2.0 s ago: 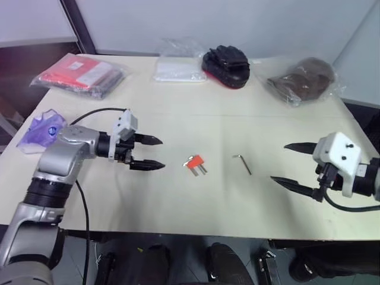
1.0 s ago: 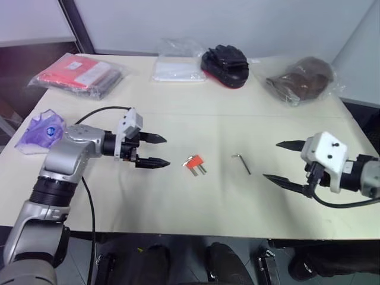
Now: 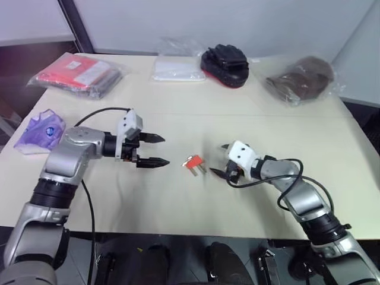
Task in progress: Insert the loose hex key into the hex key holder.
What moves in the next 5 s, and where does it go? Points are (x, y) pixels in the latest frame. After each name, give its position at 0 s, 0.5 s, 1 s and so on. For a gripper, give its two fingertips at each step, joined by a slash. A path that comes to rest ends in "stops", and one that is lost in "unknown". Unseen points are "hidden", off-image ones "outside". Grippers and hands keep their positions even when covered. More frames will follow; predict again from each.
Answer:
orange hex key holder with keys: (194, 163) (189, 164) (184, 164) (182, 164) (181, 162) (179, 161) (176, 160) (170, 161) (166, 160) (177, 146) (189, 131)
left gripper: (166, 140)/(170, 163) (163, 140)/(168, 162) (161, 141)/(167, 163) (161, 142)/(167, 164) (162, 142)/(168, 164) (163, 141)/(169, 163) (163, 141)/(170, 163) (163, 141)/(170, 163) (161, 141)/(167, 163) (168, 135)/(175, 156) (176, 128)/(182, 148)
right gripper: (221, 146)/(209, 168) (205, 149)/(195, 171) (197, 152)/(186, 173) (195, 151)/(185, 170) (192, 154)/(186, 166) (190, 154)/(184, 166) (186, 153)/(180, 163) (185, 146)/(175, 166) (176, 148)/(168, 166) (186, 136)/(181, 151) (196, 123)/(194, 136)

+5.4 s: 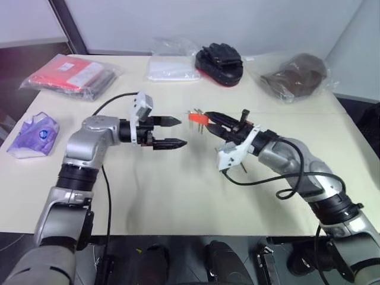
orange hex key holder with keys: (198, 120) (197, 128) (197, 131) (197, 132) (197, 132) (195, 131) (192, 131) (192, 130) (194, 128) (195, 126) (201, 120)
L-shaped metal hex key: (240, 162) (240, 162) (240, 162) (240, 162) (240, 162) (240, 162) (240, 162) (242, 153) (256, 111) (257, 82) (221, 81)
left gripper: (182, 122)/(188, 142) (193, 117)/(196, 139) (200, 117)/(203, 138) (202, 121)/(204, 135) (201, 125)/(203, 134) (200, 126)/(201, 131) (197, 126)/(198, 131) (197, 125)/(198, 130) (199, 123)/(200, 128) (199, 121)/(201, 126) (205, 115)/(206, 119)
right gripper: (204, 113)/(204, 125) (203, 122)/(204, 133) (204, 124)/(206, 136) (210, 123)/(210, 139) (219, 120)/(216, 144) (242, 123)/(228, 147) (244, 150)/(231, 156) (240, 148)/(237, 149) (257, 106)/(252, 107) (261, 75)/(256, 75) (226, 71)/(221, 71)

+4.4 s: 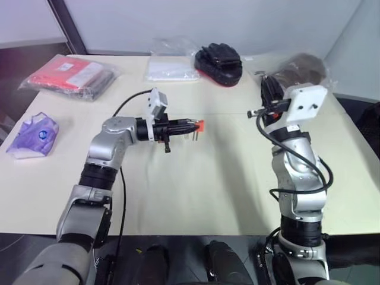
orange hex key holder with keys: (194, 127) (199, 121) (200, 119) (199, 118) (198, 119) (199, 118) (200, 115) (201, 112) (202, 111) (202, 107) (202, 100)
L-shaped metal hex key: (265, 83) (228, 81) (211, 91) (206, 95) (204, 96) (207, 96) (211, 94) (214, 92) (217, 90) (222, 84) (222, 74)
left gripper: (198, 122)/(199, 127) (204, 116)/(205, 121) (204, 114)/(205, 119) (203, 113)/(204, 118) (202, 114)/(203, 119) (204, 113)/(205, 118) (205, 111)/(206, 116) (206, 109)/(207, 114) (207, 107)/(208, 113) (207, 103)/(209, 109) (207, 96)/(208, 102)
right gripper: (268, 75)/(262, 76) (233, 71)/(228, 72) (215, 80)/(211, 81) (209, 83)/(205, 84) (207, 84)/(203, 85) (210, 84)/(206, 85) (215, 83)/(211, 84) (221, 80)/(216, 81) (223, 78)/(219, 79) (228, 73)/(223, 74) (229, 62)/(224, 64)

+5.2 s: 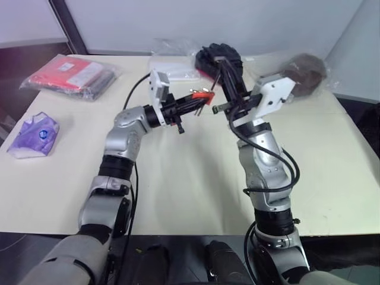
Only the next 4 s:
orange hex key holder with keys: (202, 98) (202, 94) (203, 93) (203, 93) (202, 93) (202, 93) (207, 111) (217, 140) (223, 163)
L-shaped metal hex key: (218, 72) (221, 70) (221, 68) (220, 70) (219, 72) (211, 91) (213, 113) (221, 142) (227, 165)
left gripper: (207, 94)/(209, 99) (208, 90)/(210, 94) (209, 89)/(211, 94) (209, 89)/(211, 94) (208, 89)/(210, 94) (208, 89)/(210, 94) (214, 106)/(215, 110) (223, 135)/(225, 137) (227, 160)/(231, 156)
right gripper: (225, 59)/(220, 61) (229, 56)/(223, 58) (229, 53)/(223, 55) (228, 55)/(222, 57) (227, 58)/(221, 59) (236, 64)/(210, 71) (250, 87)/(220, 95) (271, 117)/(240, 124) (287, 141)/(256, 147)

